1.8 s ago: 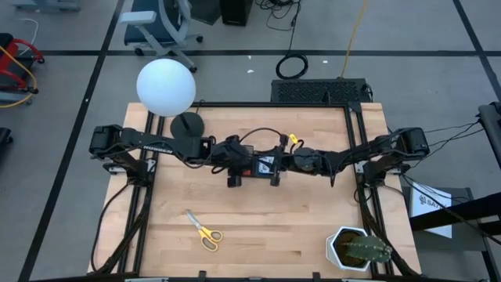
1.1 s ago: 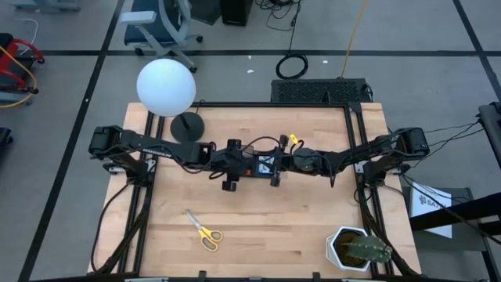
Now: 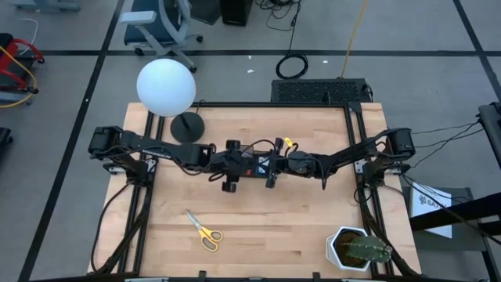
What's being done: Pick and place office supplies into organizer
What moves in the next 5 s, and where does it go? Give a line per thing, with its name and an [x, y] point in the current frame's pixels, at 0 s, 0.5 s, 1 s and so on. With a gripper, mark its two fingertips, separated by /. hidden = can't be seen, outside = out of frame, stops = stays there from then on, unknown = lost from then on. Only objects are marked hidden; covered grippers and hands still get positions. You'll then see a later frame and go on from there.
robot's left gripper: [246, 161]/[245, 172] [239, 161]/[239, 172] [226, 164]/[227, 175] [227, 178]/[227, 189] [224, 194]/[222, 205] [220, 215]/[219, 227] [213, 225]/[211, 236] [217, 224]/[216, 235] [217, 221]/[217, 232] [218, 224]/[218, 224] [219, 224]/[219, 225]
robot's right gripper: [252, 160]/[253, 155] [259, 155]/[261, 150] stops

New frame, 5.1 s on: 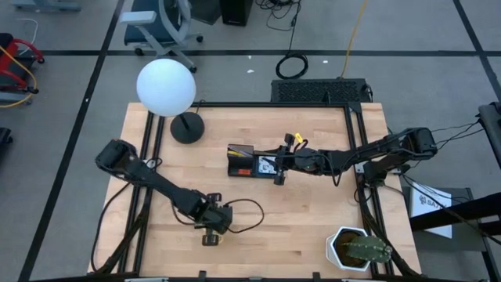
yellow-handled scissors: [211, 229] [214, 206] [236, 172] [237, 155] [234, 152] [237, 148] [241, 147] [244, 148] [245, 148] [247, 150] [249, 151]
robot's left gripper: [220, 223]/[220, 224] [226, 197]/[226, 197] [245, 164]/[245, 165] [239, 143]/[239, 144] [234, 140]/[234, 140] [238, 136]/[238, 137] [250, 137]/[249, 138] [250, 136]/[249, 139] [250, 135]/[249, 139] [250, 138]/[249, 142] [250, 140]/[250, 143]

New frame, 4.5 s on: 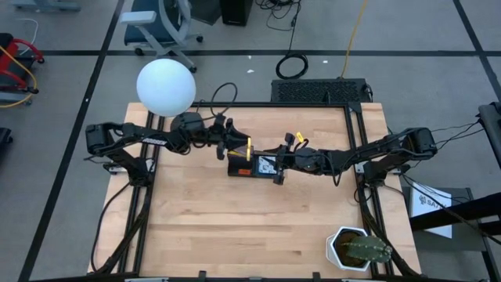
robot's right gripper: [262, 156]/[263, 151] [262, 156]/[263, 151] [259, 168]/[259, 163] [259, 167]/[259, 162] [258, 156]/[260, 152] [252, 158]/[253, 153] [252, 151]/[254, 147] [249, 152]/[250, 148] [250, 149]/[251, 144] [243, 150]/[244, 146] [240, 155]/[241, 151]

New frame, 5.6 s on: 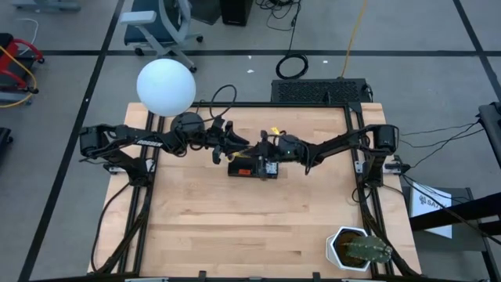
robot's left gripper: [249, 144]/[247, 147] [249, 145]/[247, 148] [240, 153]/[239, 157] [230, 148]/[229, 153] [230, 146]/[228, 151] [230, 143]/[229, 148] [231, 157]/[230, 163] [220, 162]/[219, 168] [207, 169]/[205, 176] [194, 162]/[192, 169] [191, 164]/[190, 171]
robot's right gripper: [241, 158]/[241, 154] [242, 152]/[242, 147] [241, 157]/[241, 152] [242, 155]/[243, 151] [247, 148]/[247, 143] [252, 143]/[253, 138] [254, 155]/[254, 150] [269, 161]/[268, 156] [291, 166]/[289, 161] [317, 165]/[314, 159] [330, 167]/[327, 161]

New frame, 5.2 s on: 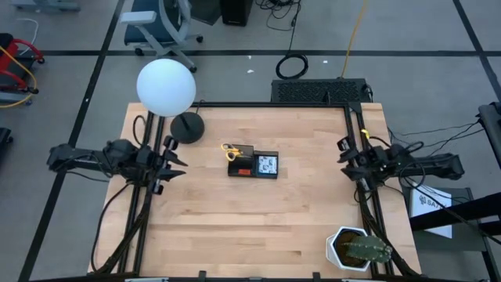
robot's left gripper: [190, 166]/[187, 173] [184, 165]/[182, 171] [184, 165]/[182, 172] [194, 172]/[193, 178] [202, 173]/[201, 179] stops
robot's right gripper: [340, 167]/[337, 161] [354, 170]/[350, 165] [347, 172]/[344, 166] [329, 178]/[327, 173] [312, 179]/[311, 174] stops

